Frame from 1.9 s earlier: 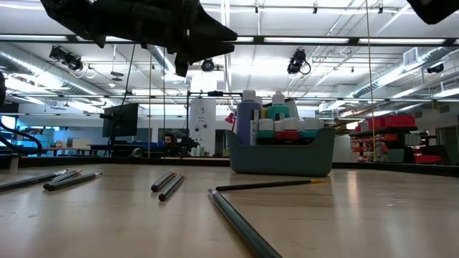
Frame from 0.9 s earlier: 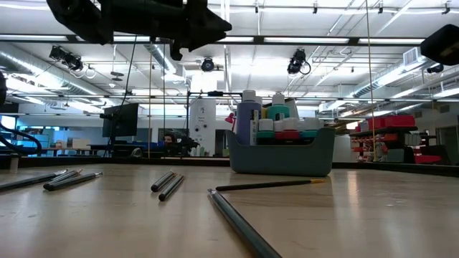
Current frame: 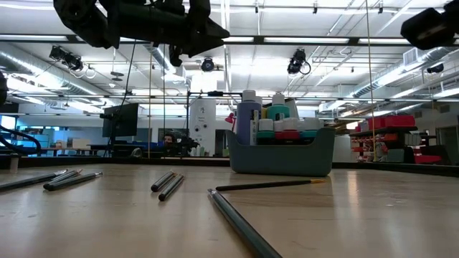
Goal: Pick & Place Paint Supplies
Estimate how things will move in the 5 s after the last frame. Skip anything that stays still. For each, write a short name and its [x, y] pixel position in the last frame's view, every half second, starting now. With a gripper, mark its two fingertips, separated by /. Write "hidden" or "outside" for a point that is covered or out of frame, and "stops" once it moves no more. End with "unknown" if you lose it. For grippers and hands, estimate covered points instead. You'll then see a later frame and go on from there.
blue plastic cup: hidden hidden hidden [399, 80] [363, 95] [302, 120] [274, 131] [267, 132] stops
robot's left gripper: [224, 41]/[229, 34] [225, 43]/[231, 36] [225, 46]/[231, 39] [226, 44]/[231, 40] [207, 25]/[210, 19] [196, 52]/[199, 47] [178, 83]/[182, 78] [121, 132]/[130, 128] [74, 165]/[86, 161] [72, 167]/[85, 163] [72, 173]/[75, 173]
robot's right gripper: outside outside outside [432, 33]/[431, 33] [299, 69]/[299, 69] [273, 108]/[272, 108] [257, 107]/[251, 108] [246, 92]/[239, 92] [246, 58]/[240, 59] [254, 23]/[247, 30] [274, 43]/[265, 51]

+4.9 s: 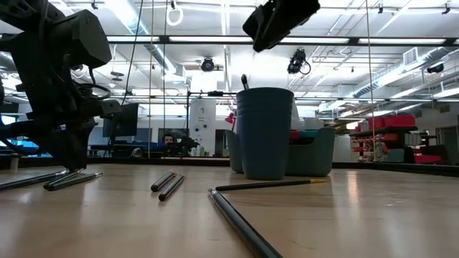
thin black paintbrush: [63, 178] [67, 170] [114, 132] [184, 84] [226, 78] [259, 74] hidden hidden hidden hidden hidden
robot's left gripper: [69, 174]/[77, 173] [80, 169]/[80, 169] [133, 122]/[133, 122] [208, 6]/[208, 6] outside [261, 37]/[262, 36] [259, 52]/[261, 50] stops
robot's right gripper: [269, 42]/[261, 49] [298, 47]/[288, 56] [315, 54]/[306, 63] [353, 85]/[341, 93] [346, 72]/[333, 79] [346, 73]/[333, 80] [324, 79]/[317, 84] [345, 120]/[333, 124] [336, 164]/[326, 165] [367, 184]/[355, 183] [328, 182]/[321, 178]

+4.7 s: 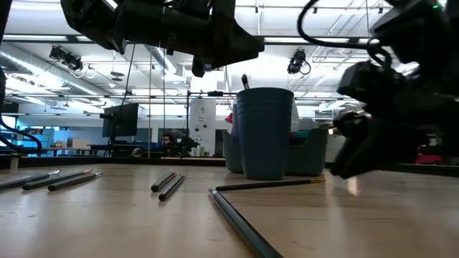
thick black paintbrush with silver ferrule: [242, 225] [242, 225] [242, 225] [247, 225] [252, 225] [255, 225] [253, 225] [251, 225] [250, 225] stops
robot's left gripper: [257, 54]/[262, 48] [257, 54]/[262, 48] [257, 54]/[262, 48] [256, 57]/[262, 51] [235, 1]/outside outside stops
robot's right gripper: [342, 174]/[334, 171] [329, 182]/[320, 178] [331, 183]/[328, 182] [350, 139]/[350, 139] [346, 28]/[346, 28] [329, 15]/[329, 15] [318, 59]/[318, 59] [295, 71]/[291, 69] [333, 44]/[324, 45] [436, 75]/[420, 78] outside

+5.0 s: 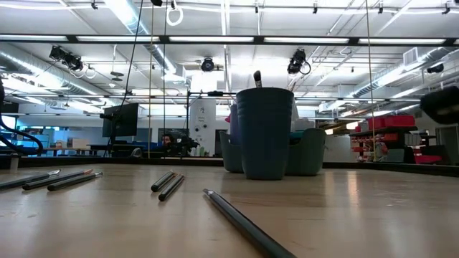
black paintbrush with orange bristles: hidden hidden hidden hidden hidden hidden hidden hidden [398, 183] [384, 179] [376, 177]
robot's right gripper: outside outside outside outside outside outside outside outside outside outside [292, 51]/[292, 51]

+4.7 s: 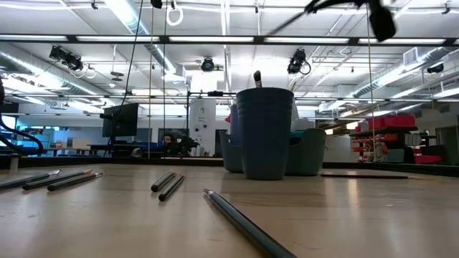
black paintbrush with orange bristles: [379, 177] [373, 176] [368, 176] [363, 175] [363, 175] [363, 175] [363, 175] [365, 175] [364, 160] [364, 140] [362, 124]
robot's right gripper: [309, 8]/[309, 8] [286, 66]/[285, 65] [282, 66]/[278, 60] [332, 67]/[329, 64] [406, 117]/[401, 118] [404, 148]/[400, 146] [399, 175]/[398, 171] [407, 181]/[408, 180] [403, 167]/[403, 167] [407, 128]/[407, 128] [400, 114]/[400, 114]

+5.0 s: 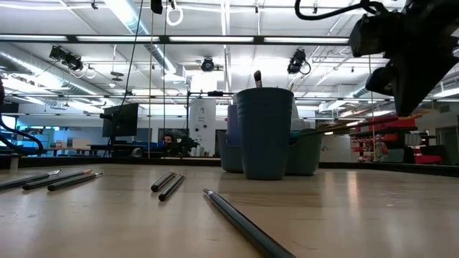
black paintbrush with orange bristles: [362, 124] [350, 95] [338, 65] [323, 50] [293, 91] [270, 125] stops
robot's left gripper: outside outside outside outside outside outside outside [203, 23]/[206, 12] [154, 103]/[162, 96] [155, 118]/[162, 111] [157, 116]/[164, 109]
robot's right gripper: [400, 114]/[400, 114] [404, 106]/[404, 106] [394, 67]/[394, 67] [351, 37]/[351, 37] [310, 58]/[309, 58] [271, 50]/[268, 51] [267, 28]/[263, 31] [289, 6]/[285, 9] outside outside [269, 18]/[269, 19]

